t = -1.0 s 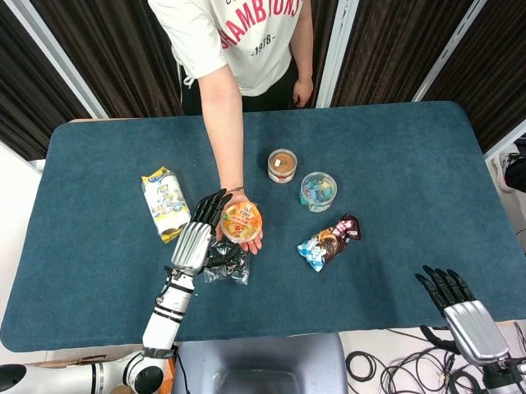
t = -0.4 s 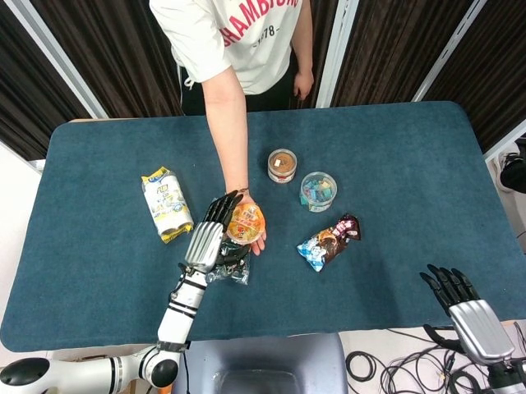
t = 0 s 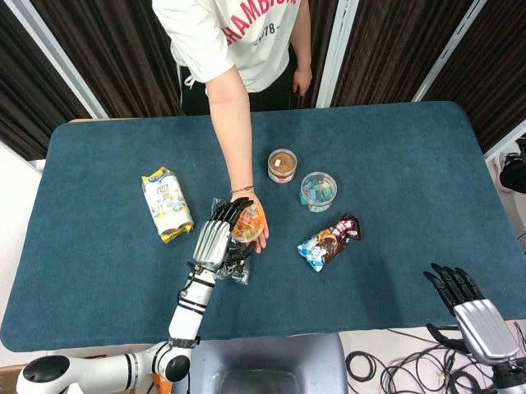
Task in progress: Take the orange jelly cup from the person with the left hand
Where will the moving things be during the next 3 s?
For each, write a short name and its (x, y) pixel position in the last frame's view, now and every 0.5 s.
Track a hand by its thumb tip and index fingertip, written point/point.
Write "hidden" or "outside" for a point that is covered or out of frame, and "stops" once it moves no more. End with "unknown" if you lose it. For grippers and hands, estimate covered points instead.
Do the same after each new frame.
orange jelly cup: (247, 222) (250, 222) (241, 215) (179, 241) (154, 263) stops
left robot hand: (255, 242)/(252, 202) (257, 241)/(256, 213) (245, 239)/(247, 210) (186, 262)/(185, 237) (161, 280)/(159, 260) (167, 282)/(154, 239) (118, 313)/(111, 260)
right robot hand: (427, 325)/(424, 273) (431, 326)/(427, 273) (429, 327)/(426, 274) (422, 327)/(416, 276) (419, 326)/(413, 275) (419, 326)/(413, 274) (423, 326)/(419, 274)

